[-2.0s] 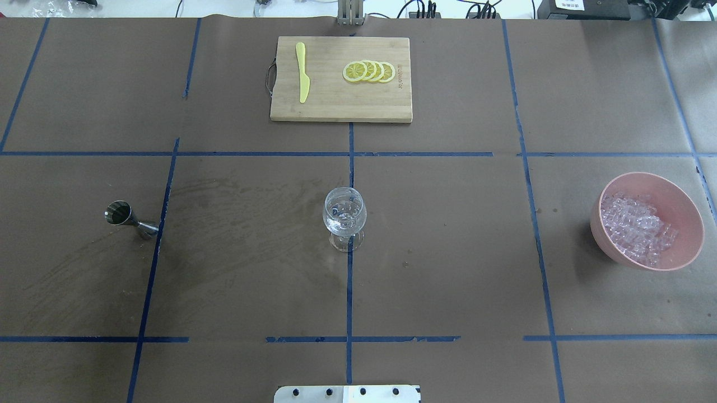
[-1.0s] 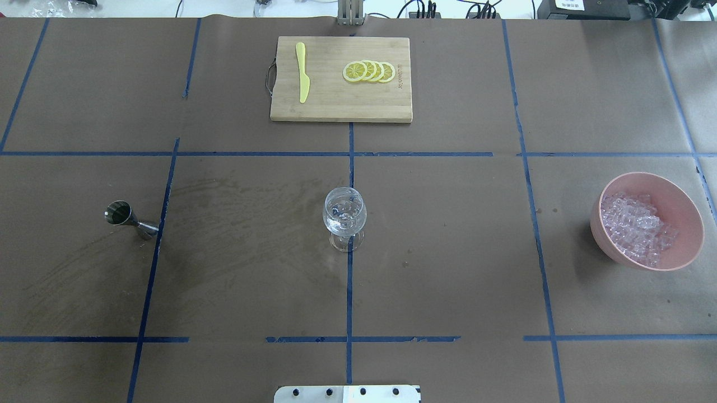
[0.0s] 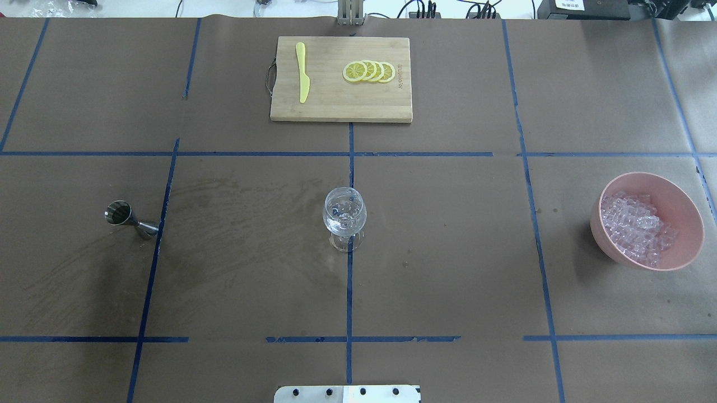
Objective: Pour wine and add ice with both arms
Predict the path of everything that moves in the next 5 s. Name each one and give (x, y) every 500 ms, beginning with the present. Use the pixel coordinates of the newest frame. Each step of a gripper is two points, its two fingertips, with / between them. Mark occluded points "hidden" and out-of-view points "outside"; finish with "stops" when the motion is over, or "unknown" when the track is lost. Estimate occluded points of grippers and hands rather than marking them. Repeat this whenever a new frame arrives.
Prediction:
robot's left gripper: outside outside (21, 117)/(60, 135) (63, 155)/(106, 168) (85, 194)/(129, 204) (103, 209)/(146, 218) (112, 215)/(154, 222) (116, 215)/(153, 222) (126, 214)/(147, 218) stops

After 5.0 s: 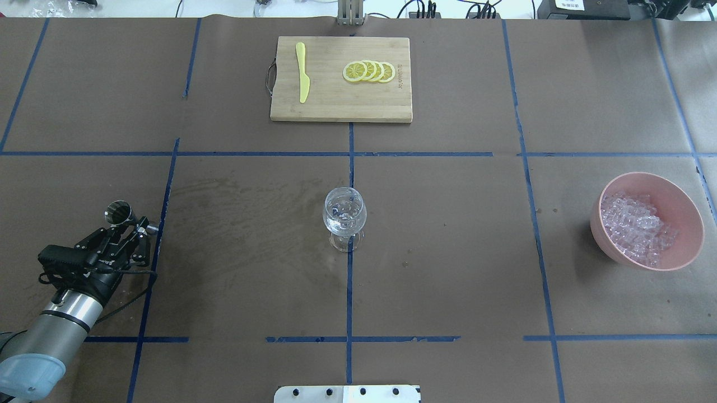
steel jigger: (131, 221) (129, 217) (130, 210) (164, 200) (215, 189) (266, 180) (299, 177) (310, 176) (307, 173) (301, 169) (299, 165)
robot's left gripper: (130, 217)/(147, 220) (132, 216)/(142, 217) (134, 208)/(144, 210) (167, 195)/(176, 198) (222, 181)/(233, 185) (266, 172)/(277, 177) (294, 166)/(303, 172) (302, 165)/(310, 173) (303, 163)/(309, 171) (299, 157)/(303, 164) (297, 152)/(300, 159)

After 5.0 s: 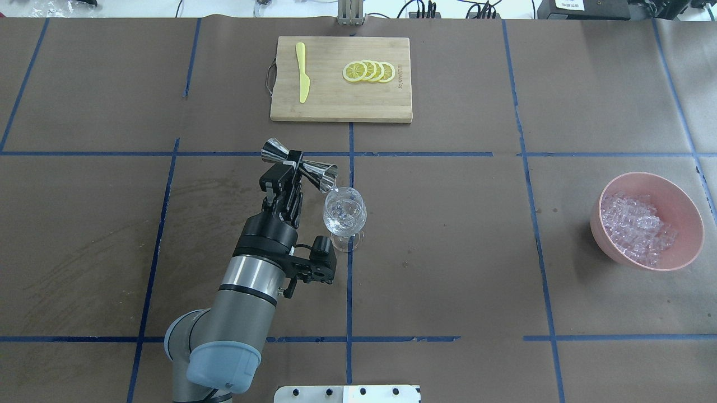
steel jigger: (299, 165) (303, 163) (310, 168) (313, 159) (304, 148) (248, 158) (175, 174) (142, 186) (125, 196) (109, 207) (120, 222)
robot's left gripper: (297, 152)/(300, 159) (304, 152)/(304, 159) (310, 156)/(309, 163) (309, 149)/(310, 157) (309, 135)/(312, 144) (250, 144)/(255, 154) (178, 167)/(186, 177) (119, 179)/(127, 185) (102, 183)/(111, 186) (111, 203)/(120, 206) (127, 219)/(136, 222)

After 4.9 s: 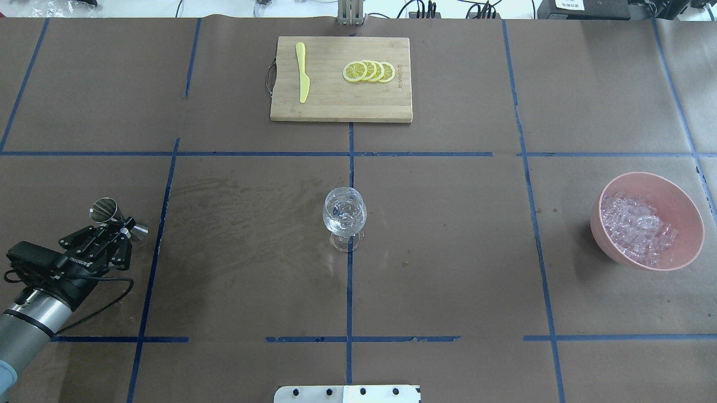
steel jigger: (118, 219) (126, 229) (128, 231) stops
robot's left gripper: (123, 216)/(132, 219) (132, 226)/(140, 228) (134, 228)/(143, 231) (134, 228)/(143, 231) (133, 228)/(144, 232) (118, 227)/(152, 239) (105, 217)/(145, 230) (89, 204)/(132, 218) (75, 167)/(119, 186) (34, 92)/(79, 118) outside

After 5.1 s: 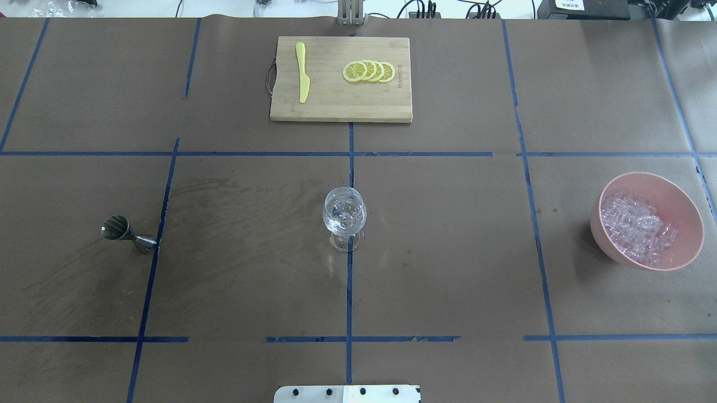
robot's right gripper: outside outside outside outside outside outside (650, 186)/(692, 187) (630, 206)/(658, 208) (645, 220)/(672, 221) (643, 222)/(669, 223) (643, 222)/(665, 223)

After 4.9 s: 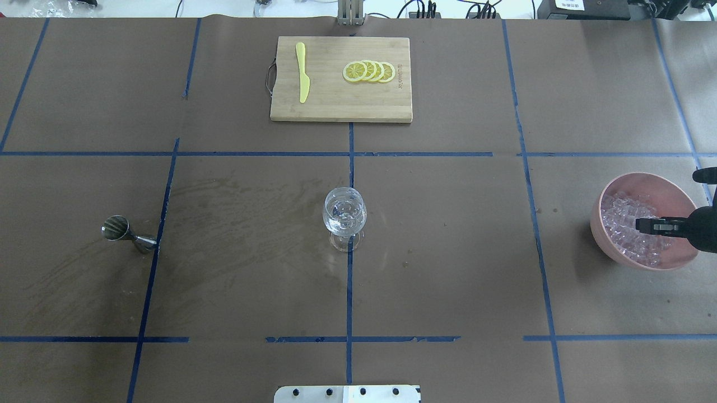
clear ice cube: (646, 223) (644, 223) (636, 211) (598, 186) (503, 159) (387, 167) (309, 194) (301, 200) hidden hidden (344, 213)
robot's right gripper: (642, 222)/(666, 223) (647, 222)/(659, 222) (645, 215)/(658, 214) (603, 181)/(616, 179) (509, 154)/(523, 151) (405, 165)/(420, 163) (340, 190)/(356, 188) (334, 197)/(350, 195) (324, 198)/(362, 194) (321, 198)/(377, 190) (423, 162)/(474, 147)

